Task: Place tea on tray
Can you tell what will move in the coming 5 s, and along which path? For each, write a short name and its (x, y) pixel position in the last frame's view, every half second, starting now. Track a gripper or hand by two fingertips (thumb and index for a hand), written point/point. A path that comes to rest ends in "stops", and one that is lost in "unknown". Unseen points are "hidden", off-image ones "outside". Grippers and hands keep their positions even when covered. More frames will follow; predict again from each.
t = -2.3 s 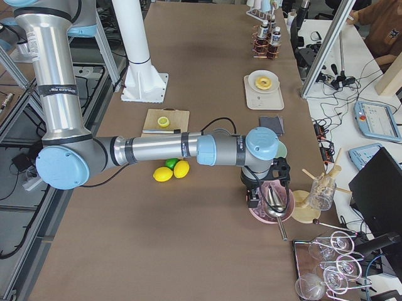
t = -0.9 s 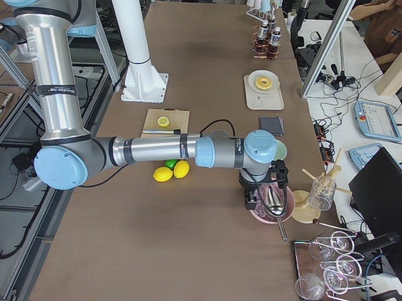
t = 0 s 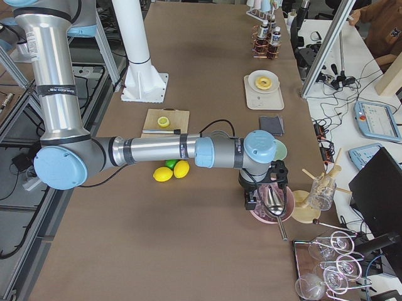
reacher stick with green handle: (342, 51) (343, 51) (344, 50) (346, 49) (346, 49) (348, 48) (349, 46) (346, 49) stops
person's hand: (351, 21)/(348, 24) (351, 21)/(347, 25) (350, 21)/(346, 25) (350, 21)/(345, 25) (350, 22)/(345, 28) (351, 24)/(347, 31) (353, 26)/(349, 33) stops
robot's left gripper: outside outside outside outside outside outside/(246, 5) (250, 6)/(246, 12) (253, 9)/(248, 16) (253, 16)/(250, 22) (258, 17)/(257, 24) (262, 17)/(261, 24)
robot's right gripper: (245, 182)/(247, 205) (245, 181)/(248, 204) (245, 181)/(248, 204) (246, 180)/(248, 203) (244, 182)/(247, 205) (242, 184)/(244, 207) (241, 185)/(243, 208) stops

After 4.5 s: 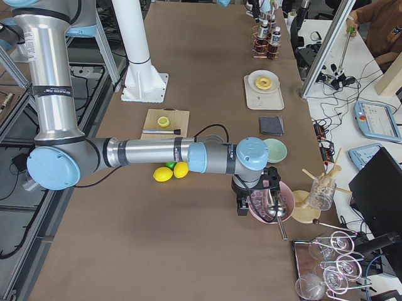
dark tea bottle with white cap: (262, 36) (262, 36) (262, 36) (262, 36) (262, 36) (262, 36) (262, 35) (263, 26) (264, 15) (254, 26) (243, 38)
robot's left gripper: (258, 17)/(257, 24) (262, 18)/(261, 24) (264, 20)/(263, 25) (266, 21)/(265, 26) (266, 22)/(266, 27) (266, 23)/(266, 27) (266, 23)/(266, 25) (270, 14)/(270, 16) outside/(269, 0) outside (247, 16)/(247, 18)

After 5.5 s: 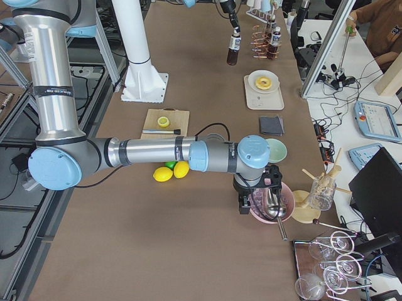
dark tea bottle with white cap: (234, 49) (223, 66) (220, 71) (217, 76) stops
robot's left gripper: (239, 31)/(239, 33) (228, 47)/(227, 50) (221, 57)/(221, 60) (220, 60)/(220, 64) (220, 61)/(219, 65) (220, 62)/(219, 66) (219, 57)/(218, 66) (225, 47)/(223, 56) (241, 25)/(241, 33) (249, 4)/(250, 12) outside
robot's right gripper: (240, 186)/(242, 209) (241, 185)/(243, 208) (241, 184)/(244, 207) (242, 183)/(244, 206) (242, 183)/(245, 206) (242, 183)/(244, 206) (242, 183)/(244, 206) (244, 180)/(247, 203) (251, 157)/(253, 179) (251, 123)/(253, 142) (240, 82)/(240, 97)

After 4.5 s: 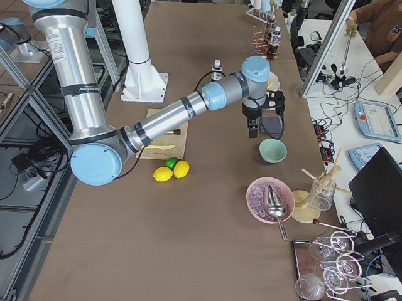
dark tea bottle with white cap: (216, 77) (216, 77) (216, 77) (216, 77) (216, 77) (216, 77) (216, 77) (216, 77) (218, 74) (221, 71) (237, 76)
robot's left gripper: (249, 2)/(251, 10) outside outside outside stops
robot's right gripper: (251, 120)/(252, 138) (238, 79)/(238, 94) (224, 64)/(222, 76) (215, 55)/(214, 66) (216, 55)/(216, 65) (219, 59)/(218, 68) (218, 60)/(218, 68) (219, 62)/(218, 68) (220, 63)/(219, 67) (224, 56)/(223, 60) (240, 55)/(240, 59)

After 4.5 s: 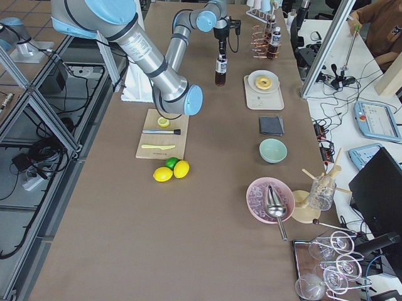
dark tea bottle with white cap: (221, 70) (239, 77) (257, 83) (273, 89) (271, 89) (269, 88) (268, 91) stops
robot's right gripper: (225, 55)/(224, 59) (243, 56)/(243, 60) (270, 68)/(270, 72) (279, 73)/(280, 77) (276, 73)/(276, 77) (275, 73)/(275, 77) (273, 75)/(274, 80) (273, 66)/(274, 77) (258, 59)/(258, 70) (243, 74)/(243, 85) (240, 116)/(244, 127)

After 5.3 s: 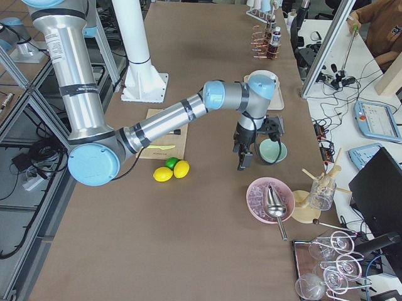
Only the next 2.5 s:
robot's right gripper: (235, 153)/(240, 170) (232, 193)/(235, 214) (232, 199)/(234, 221) (234, 197)/(236, 220) stops

